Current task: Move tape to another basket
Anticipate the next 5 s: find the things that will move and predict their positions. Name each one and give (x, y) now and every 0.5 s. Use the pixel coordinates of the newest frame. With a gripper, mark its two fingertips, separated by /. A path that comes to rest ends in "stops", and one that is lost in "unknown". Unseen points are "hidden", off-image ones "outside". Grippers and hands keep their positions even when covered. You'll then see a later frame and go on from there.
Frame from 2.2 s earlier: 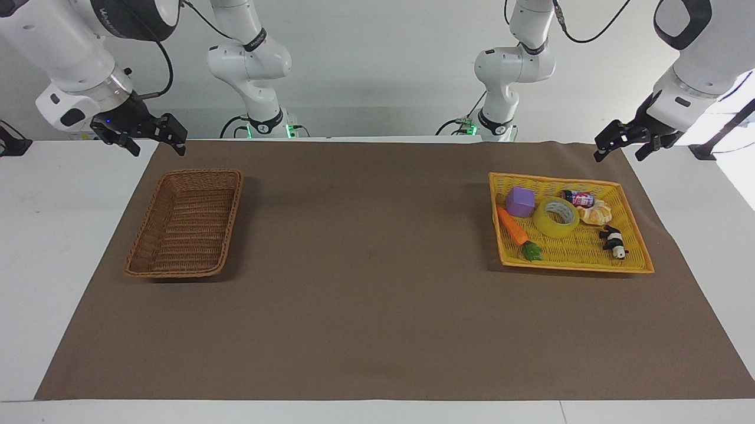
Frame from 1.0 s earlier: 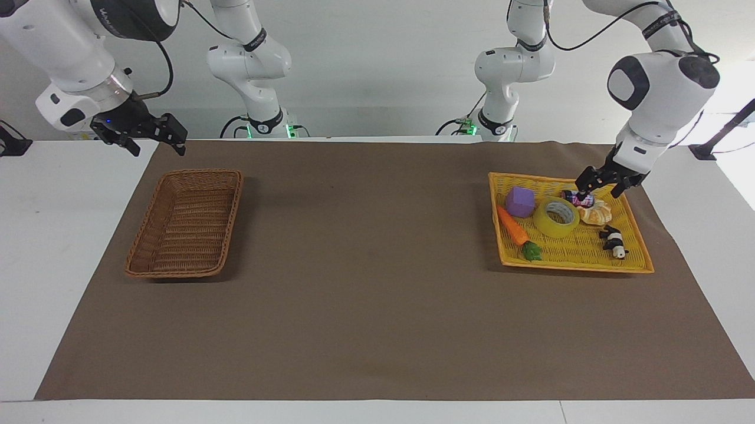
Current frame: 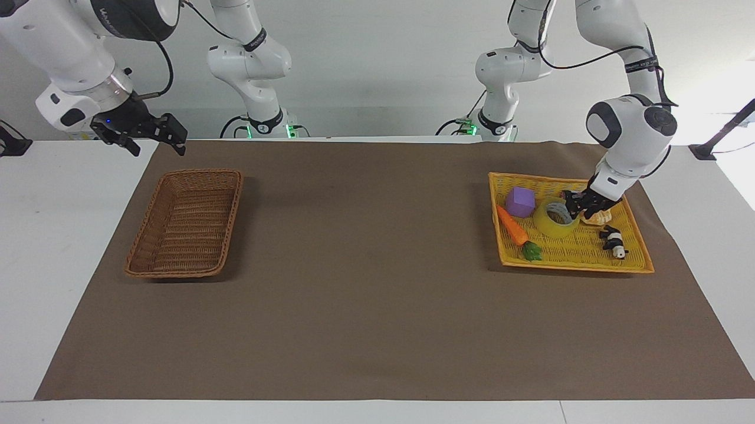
yellow tape roll: (556, 217) (556, 217) (556, 217) (555, 217) (555, 216) (553, 214) (540, 200) (480, 188) (430, 183) (436, 186) (436, 186)
robot's left gripper: (574, 219)/(587, 218) (571, 219)/(581, 218) (566, 217)/(576, 216) (563, 215)/(573, 215) (563, 215)/(571, 215) (564, 216)/(570, 216) (585, 198)/(593, 198) (479, 199)/(486, 200) (442, 190)/(449, 192) (448, 193)/(455, 194) (448, 194)/(455, 195)
robot's right gripper: (139, 153)/(181, 152) (139, 153)/(181, 152) (139, 153)/(181, 152) (139, 153)/(181, 152) (139, 153)/(181, 152) (139, 153)/(181, 152) (139, 153)/(181, 152) (139, 153)/(181, 152) (143, 147)/(184, 146) (186, 153)/(223, 142) (300, 176)/(325, 153)

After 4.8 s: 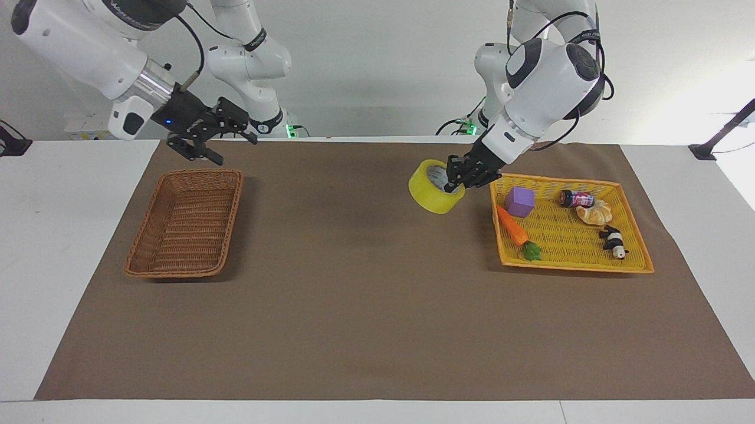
yellow tape roll: (436, 186) (436, 186) (436, 186) (436, 186) (438, 187) (438, 188) (417, 197) (333, 214) (206, 206) (201, 206) (201, 209)
robot's left gripper: (448, 193)/(455, 195) (448, 194)/(455, 195) (448, 194)/(455, 195) (448, 194)/(455, 195) (448, 194)/(455, 195) (448, 194)/(457, 195) (505, 172)/(537, 172) (601, 177)/(636, 174) (599, 173)/(637, 172) (608, 161)/(647, 160) (605, 166)/(645, 165)
robot's right gripper: (253, 167)/(282, 145) (363, 189)/(388, 167) (395, 198)/(419, 180) (411, 193)/(436, 173) (416, 193)/(432, 181) (417, 193)/(432, 182) (414, 195)/(428, 184) (311, 216)/(323, 207) (188, 205)/(197, 197) stops

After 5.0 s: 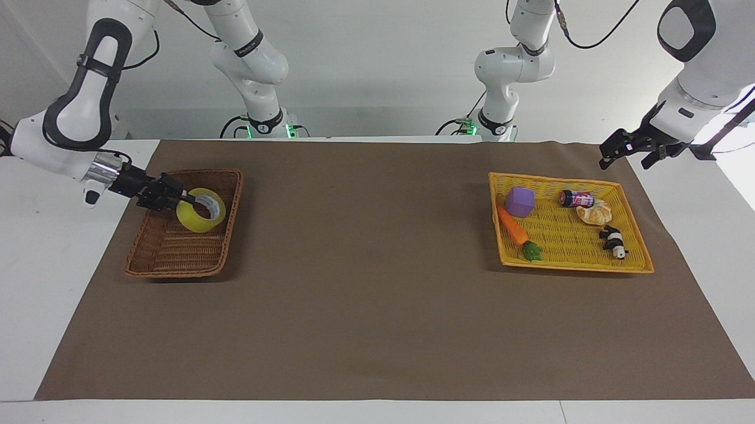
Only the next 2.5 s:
robot's left gripper: (605, 166)/(645, 165) (590, 167)/(630, 168) stops
robot's right gripper: (185, 209)/(194, 201) (174, 211)/(192, 197) (156, 208)/(183, 190) (154, 177)/(190, 169) (148, 155)/(190, 153) (152, 154)/(194, 153)

